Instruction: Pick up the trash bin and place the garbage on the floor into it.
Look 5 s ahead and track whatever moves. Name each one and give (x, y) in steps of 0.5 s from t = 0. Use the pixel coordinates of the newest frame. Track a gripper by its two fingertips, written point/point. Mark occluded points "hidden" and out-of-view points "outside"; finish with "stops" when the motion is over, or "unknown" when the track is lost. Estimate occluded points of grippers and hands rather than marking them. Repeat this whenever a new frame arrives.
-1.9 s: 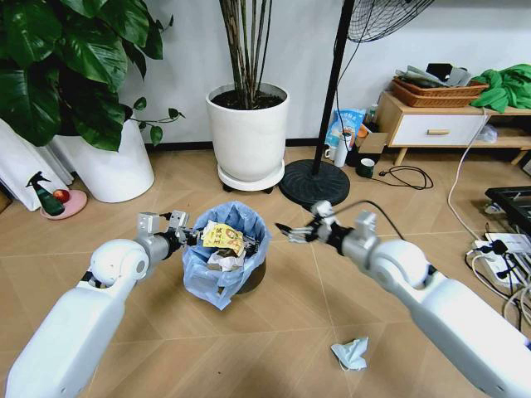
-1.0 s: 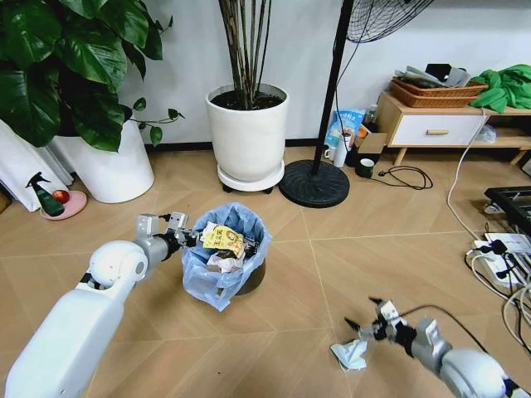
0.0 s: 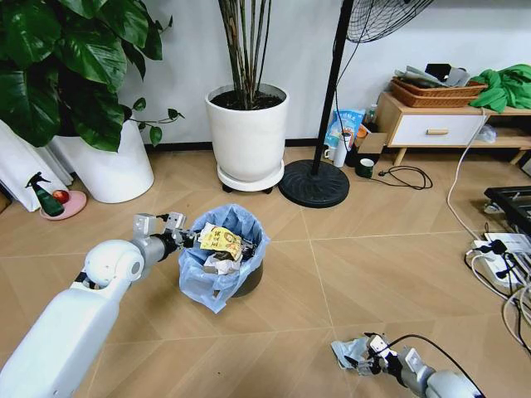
trash bin with blue liner: (224, 255) (225, 254) (225, 254) (226, 255) (230, 255) (232, 255) (231, 252) (231, 250) (232, 248) (228, 247) (215, 249)
light blue face mask: (350, 352) (347, 350) (345, 346) (347, 308) (327, 233) (272, 190) (236, 211) (226, 223) (238, 232) (248, 232) (240, 235)
robot's left gripper: (202, 232)/(202, 232) (202, 231)/(202, 231) (203, 230)/(203, 230) (204, 231)/(204, 231) (207, 232)/(207, 232) (212, 232)/(212, 232) (211, 228)/(211, 228) (211, 226)/(211, 226) (211, 225)/(211, 225) (209, 223)/(209, 223) (195, 224)/(195, 224)
robot's right gripper: (363, 336)/(346, 356) (357, 339)/(345, 353) (351, 345)/(349, 348) (352, 306)/(352, 306) (335, 222)/(335, 222) (282, 186)/(282, 186) (239, 208)/(239, 208) (238, 214)/(231, 223) (249, 207)/(231, 229) (264, 189)/(243, 209) (327, 190)/(300, 201)

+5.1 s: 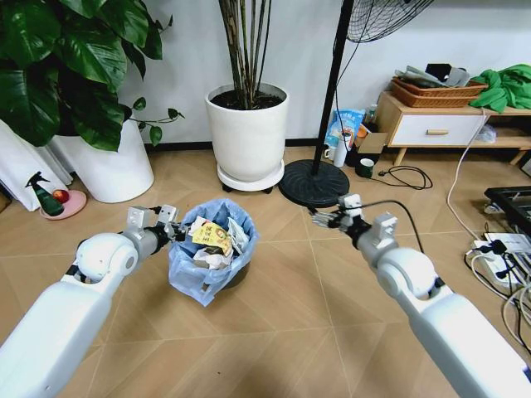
trash bin with blue liner: (212, 250) (208, 260) (210, 264) (213, 264) (214, 263) stops
light blue face mask: (237, 235) (234, 246) (236, 250) (239, 249) (239, 249) (241, 249) stops
robot's left gripper: (192, 225)/(192, 225) (188, 234)/(188, 234) (191, 237)/(191, 237) (193, 236)/(193, 236) stops
robot's right gripper: (338, 194)/(311, 204) (374, 224)/(342, 230) (386, 234)/(351, 238) (380, 234)/(346, 240) (376, 236)/(342, 242) (373, 238)/(339, 244) (370, 239)/(337, 246) (367, 240)/(333, 248) (364, 241)/(331, 249) (362, 242)/(329, 250) (364, 245)/(331, 253)

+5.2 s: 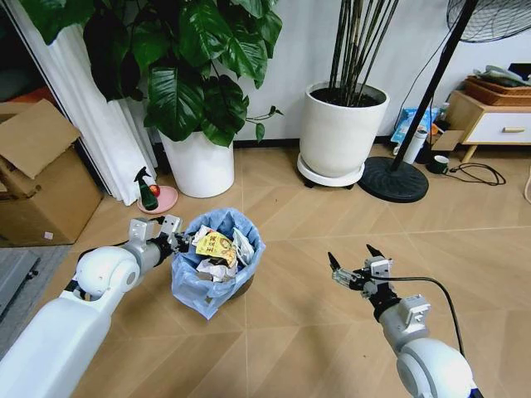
robot's right gripper: (364, 246)/(331, 253) (364, 248)/(331, 256) (362, 249)/(329, 257) (361, 250)/(328, 259) stops

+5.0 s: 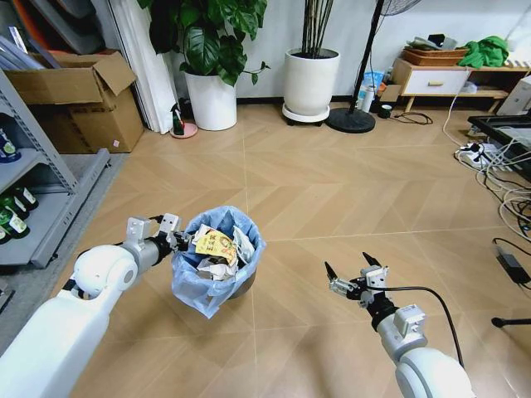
trash bin with blue liner: (218, 260) (218, 259) (218, 259) (219, 259) (219, 259) (204, 270) (186, 287) stops
light blue face mask: (243, 245) (243, 244) (243, 244) (244, 243) (243, 243) (228, 254) (209, 269) stops
robot's left gripper: (197, 233)/(197, 233) (197, 233)/(197, 233) (197, 233)/(197, 233) (197, 233)/(197, 233) (199, 235)/(199, 235) (178, 250)/(178, 250) (162, 268)/(162, 268) (162, 273)/(162, 273) (157, 273)/(166, 273) (146, 267)/(170, 267) (135, 257)/(164, 255)
robot's right gripper: (360, 254)/(328, 263) (361, 254)/(328, 263) (360, 253)/(328, 262) (360, 254)/(328, 263) (361, 254)/(329, 263) (360, 251)/(329, 260) (357, 251)/(326, 260) (360, 251)/(328, 260) (361, 250)/(329, 259) (361, 250)/(330, 259) (365, 246)/(333, 254)

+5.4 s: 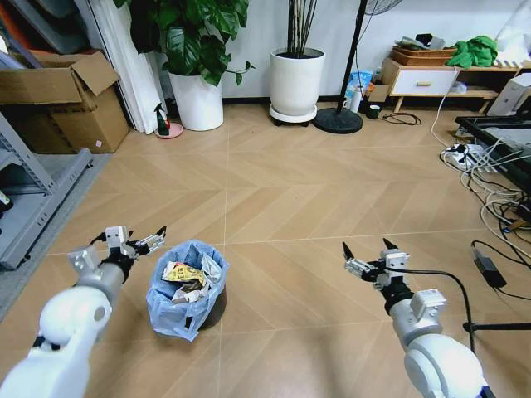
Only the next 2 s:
robot's left gripper: (134, 233)/(165, 229) (120, 243)/(160, 239) (133, 254)/(174, 252) stops
robot's right gripper: (382, 239)/(347, 243) (409, 248)/(366, 248) (418, 244)/(371, 246) (424, 243)/(377, 245) (424, 244)/(377, 245)

